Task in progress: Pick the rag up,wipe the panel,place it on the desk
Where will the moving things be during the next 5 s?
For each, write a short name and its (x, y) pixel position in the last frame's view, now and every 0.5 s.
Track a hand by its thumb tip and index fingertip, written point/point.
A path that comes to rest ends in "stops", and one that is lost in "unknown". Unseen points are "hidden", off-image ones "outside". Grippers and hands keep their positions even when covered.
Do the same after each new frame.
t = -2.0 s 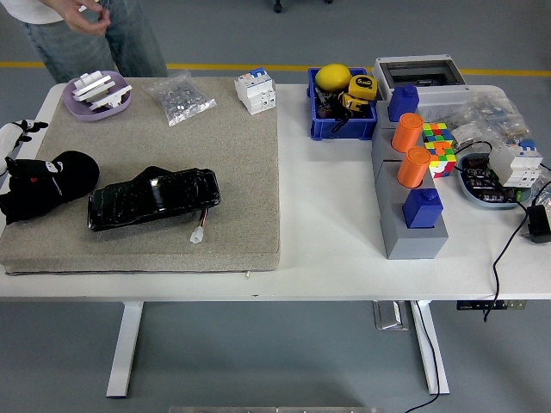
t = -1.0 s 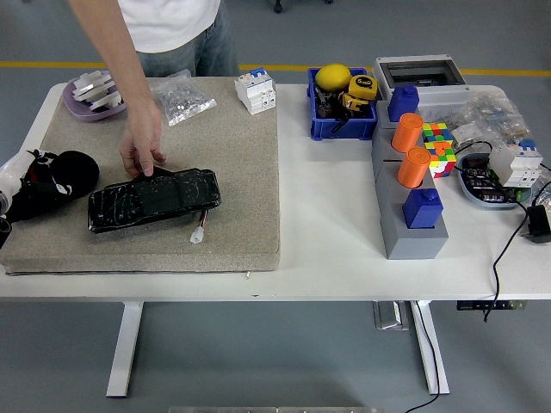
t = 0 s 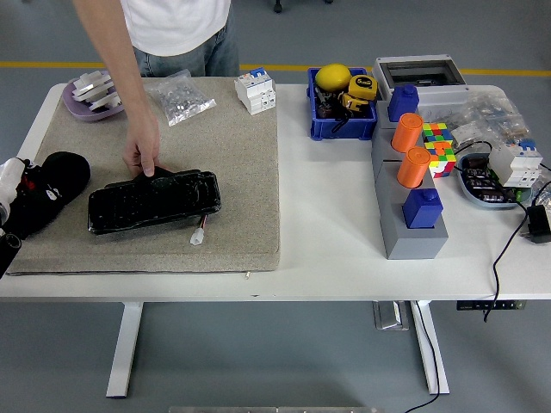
black cloth rag: (46, 191) (44, 189) (42, 175) (72, 192) (93, 199) (123, 200) (158, 198) (186, 199) (186, 197) (149, 194) (114, 196)
white and black robot hand: (59, 196)/(41, 170) (57, 191)/(42, 168) (57, 176)/(37, 150) (83, 194)/(67, 165) (102, 202)/(86, 172) (133, 204)/(118, 174) (168, 203)/(156, 171) (199, 204)/(188, 172) (199, 202)/(188, 170) (161, 199)/(146, 168) (123, 201)/(106, 171)

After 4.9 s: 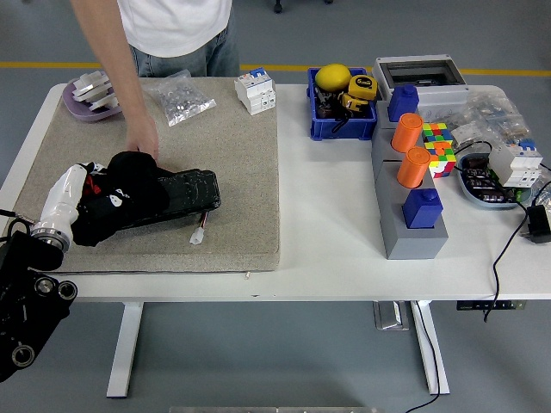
black cloth rag: (116, 196) (105, 197) (136, 197) (182, 200) (194, 200) (184, 201) (146, 197) (110, 195) (108, 193) (148, 193) (188, 195)
white and black robot hand: (126, 201)/(108, 170) (114, 201)/(95, 172) (147, 202)/(129, 172) (195, 205)/(182, 174) (208, 204)/(195, 173) (197, 206)/(184, 175) (158, 202)/(141, 173) (120, 200)/(101, 172) (120, 198)/(99, 170) (159, 198)/(141, 169) (200, 200)/(186, 169)

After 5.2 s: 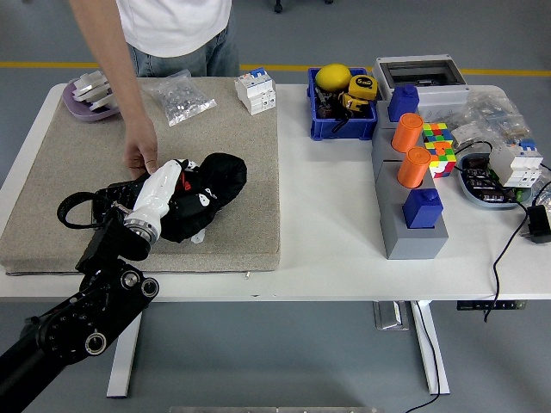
black cloth rag: (201, 195) (182, 195) (142, 193) (98, 194) (74, 187) (57, 169) (55, 180) (60, 189) stops
white and black robot hand: (213, 200)/(201, 169) (195, 199)/(180, 169) (152, 197)/(133, 169) (108, 198)/(85, 171) (87, 189)/(63, 163) (70, 171)/(47, 143) (68, 182)/(49, 153) (73, 191)/(60, 163) (75, 190)/(65, 163) (77, 182)/(65, 153) (97, 161)/(77, 130)
human hand on the left: (153, 175)/(145, 174) (152, 175)/(144, 174) (152, 175)/(144, 173) (152, 174)/(144, 173) (154, 171)/(145, 172) (156, 161)/(148, 169) outside outside outside outside outside
human hand on the right: outside outside (242, 13)/(246, 20) (241, 18)/(243, 25) (238, 11)/(239, 18) (224, 12)/(227, 19) (184, 34)/(190, 40) outside outside outside outside

